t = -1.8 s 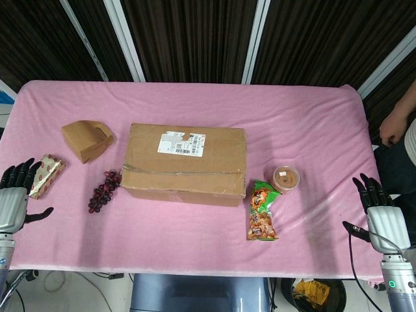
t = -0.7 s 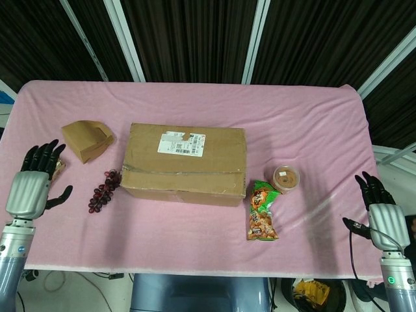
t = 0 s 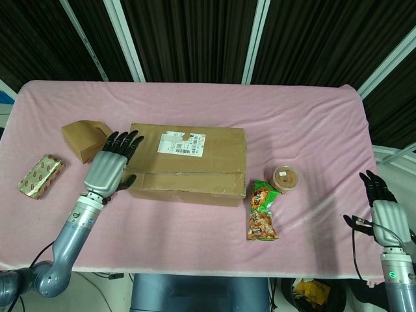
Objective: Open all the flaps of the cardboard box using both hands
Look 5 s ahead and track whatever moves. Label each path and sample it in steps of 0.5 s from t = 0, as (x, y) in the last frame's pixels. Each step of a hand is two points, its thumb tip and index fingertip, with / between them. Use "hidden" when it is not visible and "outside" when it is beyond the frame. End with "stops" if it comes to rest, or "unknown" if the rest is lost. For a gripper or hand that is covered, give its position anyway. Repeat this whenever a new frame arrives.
cardboard box: (185, 164) (185, 164) (185, 159) (186, 155) (185, 164) stops
left robot hand: (135, 175)/(143, 136) (144, 164)/(154, 121) (145, 126)/(155, 84) (144, 102)/(153, 62) (136, 122)/(142, 76) (70, 171)/(60, 125) (47, 187)/(29, 144) (50, 188)/(32, 145) stops
right robot hand: (344, 215)/(360, 173) (344, 215)/(361, 173) (344, 214)/(362, 173) (345, 216)/(363, 175) (345, 216)/(363, 174) (324, 189)/(335, 142) (289, 138)/(274, 116) (250, 137)/(238, 125) (233, 136)/(222, 128) (229, 139)/(218, 130) (224, 142)/(214, 132)

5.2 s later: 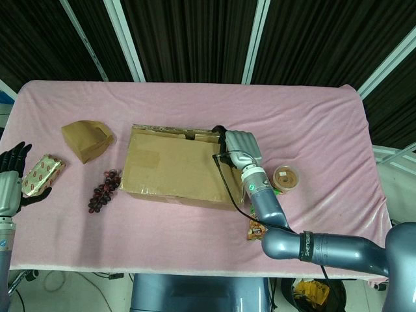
cardboard box: (183, 167) (175, 170) (169, 172) (165, 174) (164, 175) (167, 183) (169, 187) stops
left robot hand: (51, 188)/(31, 144) (52, 188)/(32, 145) (52, 189)/(33, 145) (53, 189)/(34, 146) (53, 189)/(34, 146) (54, 189)/(36, 146) (60, 184)/(50, 140) (98, 171)/(107, 131) (146, 169)/(169, 150) (167, 183)/(193, 171) (166, 189)/(187, 180)
right robot hand: (223, 142)/(213, 131) (204, 145)/(195, 141) (195, 149)/(180, 150) (189, 155)/(171, 161) (183, 172)/(165, 182) (181, 196)/(167, 200) (208, 185)/(195, 159) (293, 177)/(297, 134) (322, 184)/(333, 144) (328, 186)/(340, 147) (327, 185)/(340, 147)

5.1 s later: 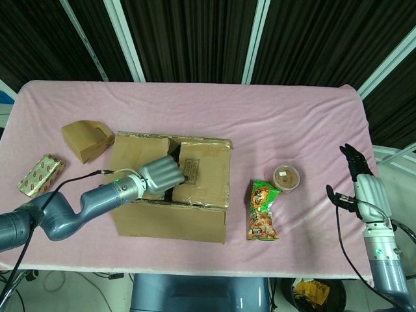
cardboard box: (168, 187) (162, 187) (161, 186) (155, 184) (148, 184) stops
left robot hand: (165, 190)/(185, 181) (154, 186)/(174, 176) (131, 181)/(153, 167) (93, 182)/(114, 164) (58, 186)/(74, 167) (48, 189)/(52, 164) (46, 198)/(29, 155) (45, 198)/(25, 155) stops
right robot hand: (327, 185)/(340, 147) (327, 185)/(338, 147) (326, 185)/(336, 148) (323, 186)/(332, 148) (315, 185)/(321, 148) (295, 181)/(290, 146) (260, 175)/(235, 146) (198, 183)/(179, 170) (171, 189)/(155, 178) (165, 189)/(152, 177) (162, 194)/(155, 177)

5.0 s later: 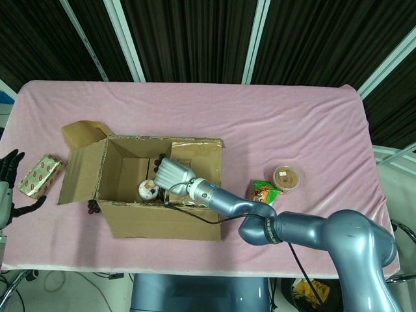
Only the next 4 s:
cardboard box: (149, 186) (149, 186) (150, 185) (150, 184) (150, 184) (151, 184) (155, 184) (166, 185) (160, 185)
right robot hand: (162, 194)/(155, 177) (168, 187)/(151, 170) (173, 184)/(156, 162) (180, 178)/(159, 153) (193, 168)/(172, 142) (216, 161)/(198, 136) (244, 175)/(227, 154) (284, 175)/(267, 154) (322, 187)/(307, 146)

